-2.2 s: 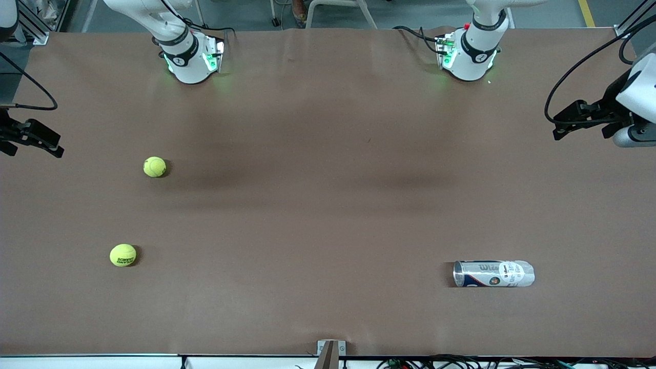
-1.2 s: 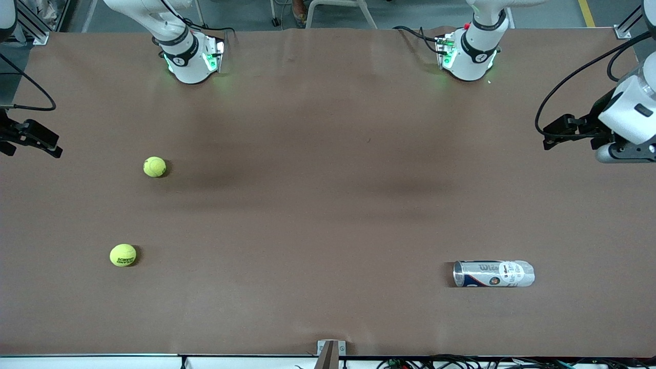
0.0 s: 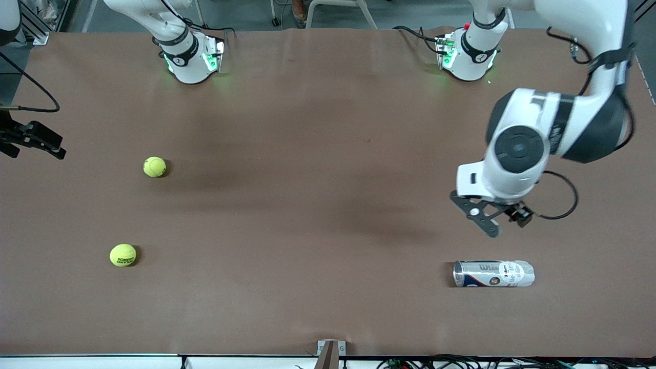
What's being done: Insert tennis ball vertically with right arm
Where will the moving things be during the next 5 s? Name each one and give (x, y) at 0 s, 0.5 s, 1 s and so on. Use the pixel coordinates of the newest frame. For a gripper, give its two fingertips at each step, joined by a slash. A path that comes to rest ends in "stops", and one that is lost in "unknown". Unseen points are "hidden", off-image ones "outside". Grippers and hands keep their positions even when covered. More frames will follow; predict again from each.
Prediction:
robot's left gripper: (483, 191)/(512, 215) (485, 221)/(501, 251) (494, 242)/(501, 273) (499, 245)/(507, 275) (494, 245)/(504, 273) (489, 245)/(499, 272) (485, 249)/(495, 275) (486, 254)/(495, 279) (490, 256)/(500, 279) (492, 260)/(501, 280) (487, 261)/(496, 279)
robot's right gripper: (19, 154)/(62, 156) (19, 156)/(64, 157) (21, 162)/(62, 163) (21, 163)/(63, 165) (22, 165)/(64, 166) (24, 166)/(67, 167) (39, 170)/(76, 173) (94, 167)/(125, 169) (125, 163)/(151, 164) (134, 163)/(160, 164) (137, 163)/(162, 164)

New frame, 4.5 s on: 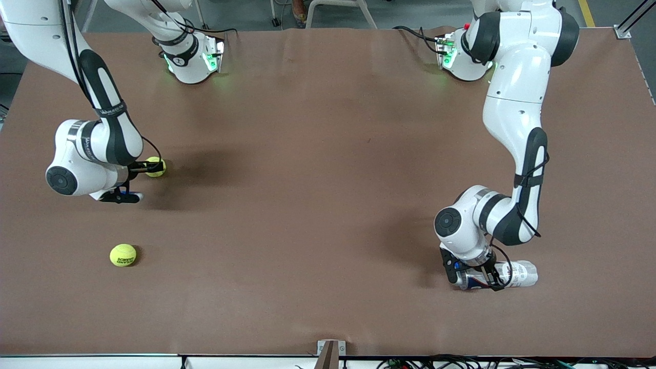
tennis ball can: (496, 275) (485, 267) (453, 252) (403, 236) (357, 223) (321, 207) (313, 194) (313, 191) stops
yellow tennis ball: (155, 167) (155, 167) (155, 167) (155, 168) (154, 177) (167, 189) (221, 189) (278, 186) (292, 186) (302, 182) (305, 180)
robot's left gripper: (492, 260)/(501, 280) (486, 260)/(495, 279) (450, 235)/(459, 255) (410, 219)/(418, 239) (356, 211)/(362, 232) (316, 202)/(322, 221) (309, 191)/(318, 209) (306, 187)/(316, 204) stops
robot's right gripper: (134, 163)/(160, 164) (137, 163)/(162, 164) (140, 162)/(163, 163) (146, 162)/(161, 163) (131, 169)/(148, 170) (166, 186)/(183, 185) (213, 183)/(228, 181) (276, 181)/(292, 180) (284, 183)/(300, 183) (294, 176)/(311, 176) (299, 173)/(316, 172)

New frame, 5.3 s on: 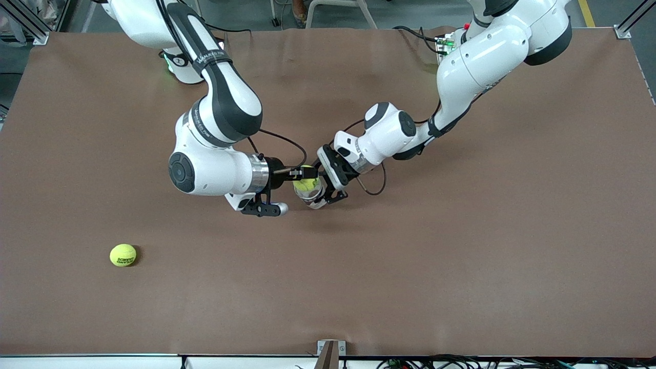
yellow tennis ball: (305, 180) (309, 185) (311, 189) (312, 191) (312, 192) (313, 193) (313, 193) (313, 193) (313, 193) (313, 193) hidden
yellow tennis ball: (123, 255) (123, 255) (123, 255) (122, 255) (121, 255) (122, 255) (124, 254) (133, 248) (178, 216) (260, 198) (299, 188)
robot's right gripper: (296, 173)/(316, 173) (282, 180)/(308, 182) (170, 223)/(198, 224) (116, 244)/(145, 237) (108, 254)/(137, 244) (107, 259)/(135, 247) (113, 259)/(133, 250) (123, 253)/(141, 244) (171, 219)/(187, 212) (267, 198)/(284, 195) (293, 189)/(311, 187)

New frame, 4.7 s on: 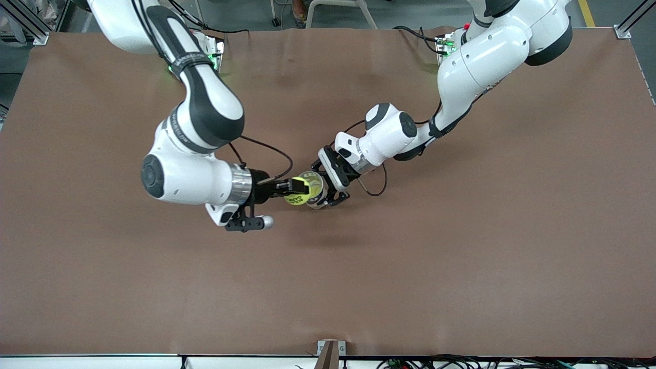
yellow tennis ball: (297, 191) (300, 187) (301, 183) (306, 185) (311, 187) stops
robot's left gripper: (306, 184)/(318, 204) (306, 184)/(318, 204) (306, 184)/(318, 204) (307, 184)/(318, 204) (307, 184)/(318, 204) (307, 182)/(319, 205) (308, 177)/(321, 201) (335, 185)/(348, 209) (369, 196)/(385, 219) (410, 212)/(435, 232) (438, 204)/(471, 219)
robot's right gripper: (290, 192)/(308, 189) (293, 186)/(312, 184) (292, 184)/(311, 181) (293, 182)/(315, 178) (283, 186)/(311, 182) (184, 208)/(215, 210) (85, 194)/(119, 201) (58, 186)/(94, 192) (20, 174)/(58, 179) (8, 163)/(50, 167) (17, 154)/(58, 157)

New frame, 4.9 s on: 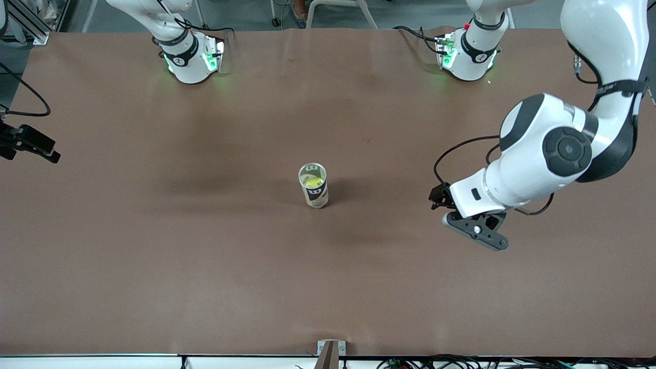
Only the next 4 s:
robot's left gripper: (436, 206)/(468, 222) (455, 192)/(493, 203) (503, 182)/(548, 188) (520, 157)/(567, 159) (537, 138)/(582, 138) (556, 125)/(602, 124) (556, 121)/(601, 121) (553, 121)/(597, 120) unknown
robot's right gripper: (16, 156)/(57, 159) (21, 152)/(61, 155) (21, 152)/(62, 155) (22, 152)/(63, 154) (24, 151)/(66, 153) (31, 147)/(72, 148) stops

